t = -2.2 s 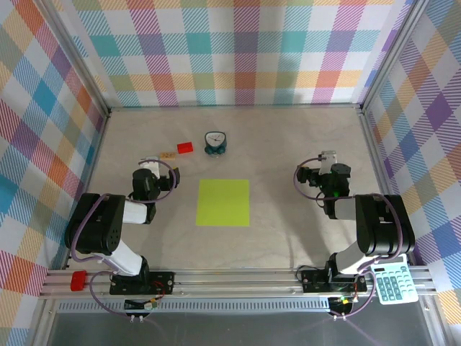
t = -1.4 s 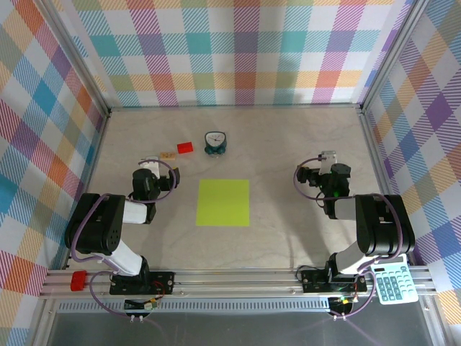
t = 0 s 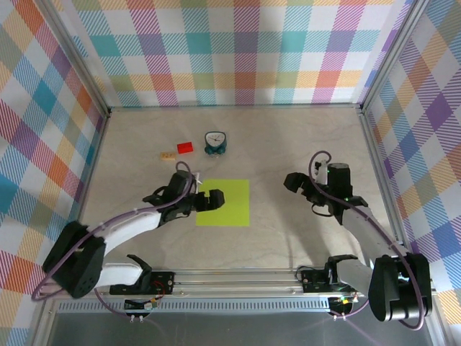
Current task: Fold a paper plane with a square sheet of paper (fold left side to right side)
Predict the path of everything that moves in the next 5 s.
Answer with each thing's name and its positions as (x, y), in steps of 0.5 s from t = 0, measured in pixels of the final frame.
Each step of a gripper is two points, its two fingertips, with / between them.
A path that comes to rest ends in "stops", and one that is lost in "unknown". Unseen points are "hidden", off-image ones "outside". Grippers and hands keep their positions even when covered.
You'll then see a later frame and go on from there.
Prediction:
lime green paper sheet: (223, 203) (225, 202) (239, 201) (250, 200) (250, 200) (251, 199) (251, 198) (254, 190) (254, 180) (233, 181) (235, 188)
robot's left gripper: (200, 200)/(221, 198) (220, 196)/(241, 193) (245, 193)/(266, 190) (233, 191)/(249, 189) (231, 202)/(242, 200) (233, 202)/(243, 200) (234, 201)/(245, 199) (206, 184)/(221, 179) (200, 172)/(211, 171) (219, 175)/(225, 179) (222, 177)/(224, 177)
robot's right gripper: (286, 182)/(304, 189) (279, 183)/(297, 190) (283, 177)/(304, 184) (270, 177)/(289, 180) (256, 182)/(275, 181) (254, 188)/(273, 185) (255, 195)/(266, 193) (258, 182)/(264, 182) (252, 174)/(254, 173) (238, 173)/(239, 172) (245, 174)/(248, 173)

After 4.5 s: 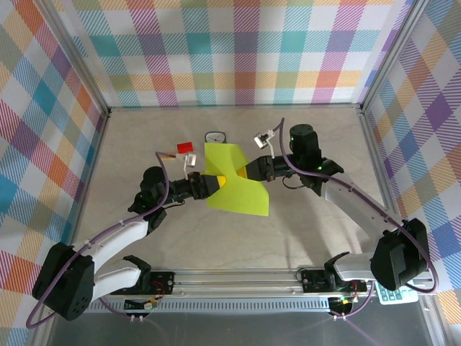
lime green paper sheet: (233, 181) (235, 188) (237, 196) (236, 203) (238, 202) (242, 201) (245, 200) stops
robot's left gripper: (219, 175)/(225, 179) (222, 177)/(223, 177) (220, 189)/(220, 189) (219, 200)/(219, 200) (218, 199)/(222, 198) (232, 194)/(239, 192) (240, 197)/(244, 196) (241, 196)/(242, 196) (242, 196)/(242, 196) (242, 196)/(242, 196) (233, 192)/(241, 191)
robot's right gripper: (238, 173)/(239, 172) (245, 174)/(248, 173) (253, 177)/(263, 178) (256, 196)/(260, 197) (258, 203)/(260, 203) (257, 203)/(258, 204) (256, 203)/(256, 203) (258, 197)/(261, 199) (253, 193)/(257, 196) (246, 197)/(249, 199) (251, 202)/(252, 202)

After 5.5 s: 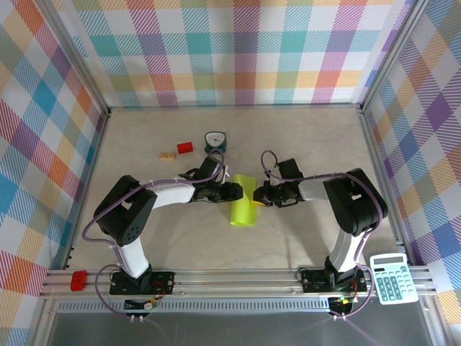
robot's right gripper: (252, 201)/(252, 201) (250, 201)/(250, 201) (247, 202)/(248, 203) (247, 200)/(251, 202) (258, 191)/(266, 194) (259, 193)/(266, 196) (257, 196)/(264, 199) stops

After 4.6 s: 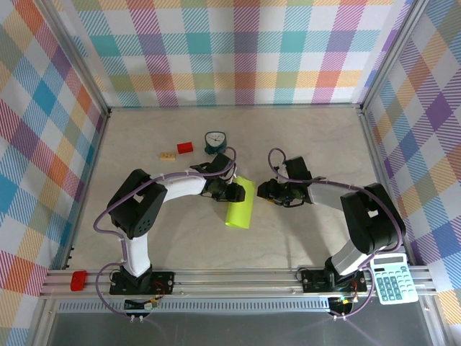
robot's left gripper: (232, 199)/(242, 199) (232, 199)/(242, 199) (232, 199)/(242, 199) (232, 199)/(242, 199) (232, 199)/(242, 199) (223, 194)/(236, 195) (232, 190)/(234, 190) (233, 197)/(234, 198) (231, 201)/(232, 201) stops
robot's right gripper: (258, 195)/(264, 198) (256, 195)/(262, 197) (255, 197)/(261, 200) (251, 199)/(253, 200) (249, 202)/(250, 202) (248, 202)/(248, 202) (249, 202)/(249, 202) (249, 202)/(249, 202) (249, 202)/(250, 202) (249, 201)/(250, 201) (238, 189)/(238, 189)

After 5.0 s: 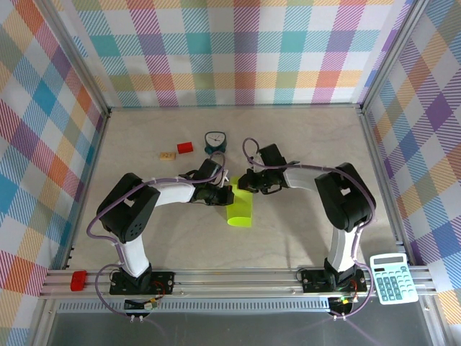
robot's left gripper: (232, 201)/(232, 201) (233, 201)/(233, 201) (232, 203)/(232, 203) (227, 214)/(227, 214) (224, 225)/(224, 225) (232, 205)/(232, 205) (232, 214)/(232, 214) (228, 224)/(229, 224) (226, 213)/(226, 213) (232, 208)/(232, 208) (236, 210)/(236, 210)

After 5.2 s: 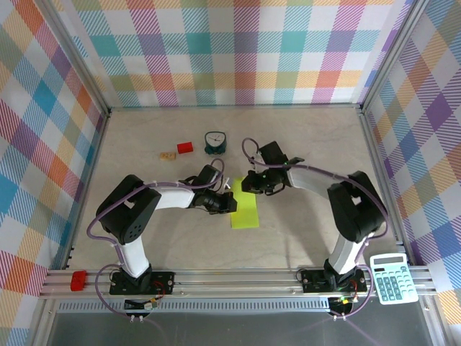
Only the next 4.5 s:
robot's left gripper: (237, 210)/(237, 210) (237, 210)/(237, 210) (238, 207)/(238, 207) (239, 203)/(239, 203) (236, 199)/(236, 199) (235, 196)/(235, 196) (228, 180)/(228, 180) (226, 177)/(226, 177) (232, 189)/(232, 189) (233, 196)/(233, 196)
robot's right gripper: (243, 191)/(243, 191) (242, 215)/(242, 215) stops

